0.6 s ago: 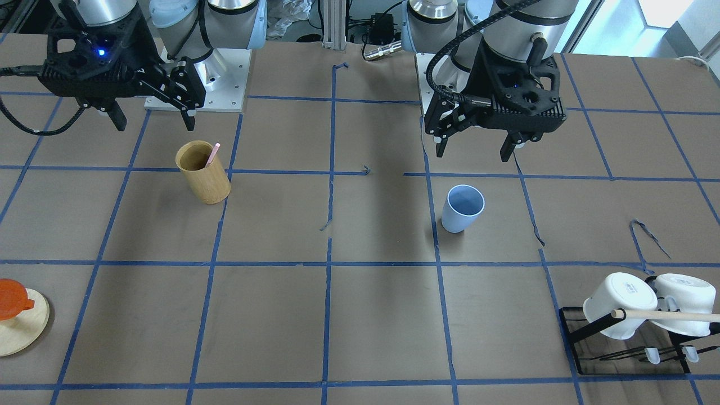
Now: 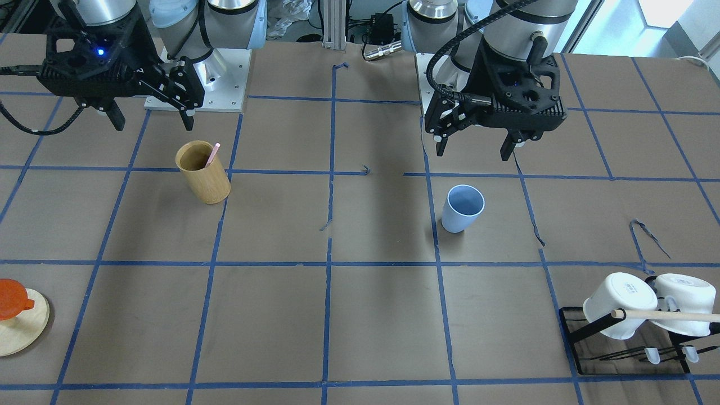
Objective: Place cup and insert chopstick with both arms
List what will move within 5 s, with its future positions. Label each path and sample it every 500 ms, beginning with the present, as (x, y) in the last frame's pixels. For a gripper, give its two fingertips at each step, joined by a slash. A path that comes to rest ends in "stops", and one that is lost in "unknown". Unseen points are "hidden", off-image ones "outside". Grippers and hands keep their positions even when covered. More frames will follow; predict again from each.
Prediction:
light blue cup: (462, 209) (462, 209) (462, 209) (461, 210) (460, 210) (458, 210) (455, 222) (400, 238) (337, 254) (329, 255) (327, 255)
robot's left gripper: (501, 156)/(442, 152) (501, 155)/(442, 151) (493, 167)/(439, 164) (473, 190)/(429, 189) (464, 203)/(429, 203) (451, 206)/(444, 207) (440, 221)/(437, 221) (380, 238)/(378, 238) (324, 247)/(321, 248) (330, 249)/(307, 251) (396, 227)/(345, 234)
robot's right gripper: (189, 127)/(125, 127) (188, 127)/(125, 127) (190, 128)/(127, 128) (193, 126)/(131, 127) (204, 123)/(146, 132) (218, 128)/(172, 144) (235, 133)/(197, 153) (232, 140)/(202, 159) (226, 146)/(210, 158) (221, 149)/(216, 153) (218, 147)/(214, 150)

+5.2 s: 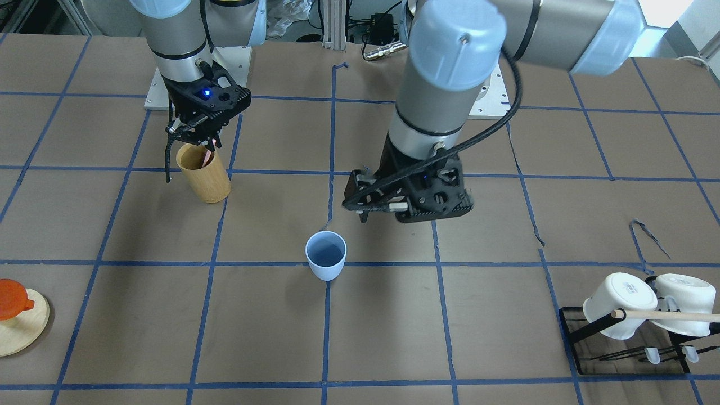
pink chopstick: (205, 162) (191, 137) (197, 141) (216, 165) (272, 198) (316, 225) (321, 236) (325, 247) (328, 262) stops
robot's left gripper: (420, 206)/(367, 213) (470, 165)/(418, 167) (526, 156)/(471, 160) (526, 153)/(470, 156) (525, 151)/(469, 154) stops
robot's right gripper: (216, 145)/(212, 148) (200, 126)/(195, 128) (186, 102)/(180, 105) (211, 142)/(205, 145) (276, 187)/(270, 190) (321, 217)/(316, 219) (324, 229)/(319, 231) (325, 240)/(320, 242) (332, 234)/(314, 242) (290, 191)/(245, 205) (209, 121)/(156, 127)

